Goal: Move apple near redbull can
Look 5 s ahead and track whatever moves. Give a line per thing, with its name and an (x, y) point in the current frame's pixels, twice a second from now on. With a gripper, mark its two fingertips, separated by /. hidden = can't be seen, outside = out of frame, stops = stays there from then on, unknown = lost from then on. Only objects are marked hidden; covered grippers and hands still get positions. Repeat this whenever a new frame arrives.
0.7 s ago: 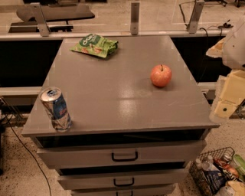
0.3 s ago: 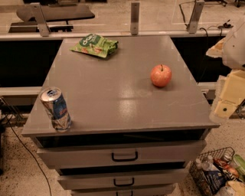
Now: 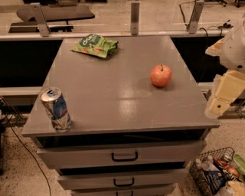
red apple: (161, 76) (161, 76) (161, 76) (161, 76) (161, 76) (158, 76) (154, 74) (150, 71) (145, 69) (125, 74) (110, 81)
robot gripper: (210, 115)/(206, 52) (196, 103)/(201, 48) (183, 95)/(194, 46) (173, 93)/(187, 51) (163, 91)/(176, 57) (156, 85)/(163, 64) (151, 82)/(155, 64) (147, 80)/(151, 61) (142, 78)/(146, 58) (124, 85)/(126, 63) (108, 91)/(111, 70)

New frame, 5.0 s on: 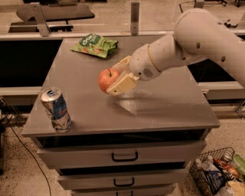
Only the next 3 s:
red apple: (110, 81) (98, 89) (86, 96) (82, 102) (80, 105) stops
robot gripper: (108, 91)/(111, 70) (97, 100)/(98, 77) (86, 108)/(86, 84) (82, 114)/(82, 90) (81, 119)/(82, 89) (85, 121)/(89, 81) (97, 117)/(104, 68)

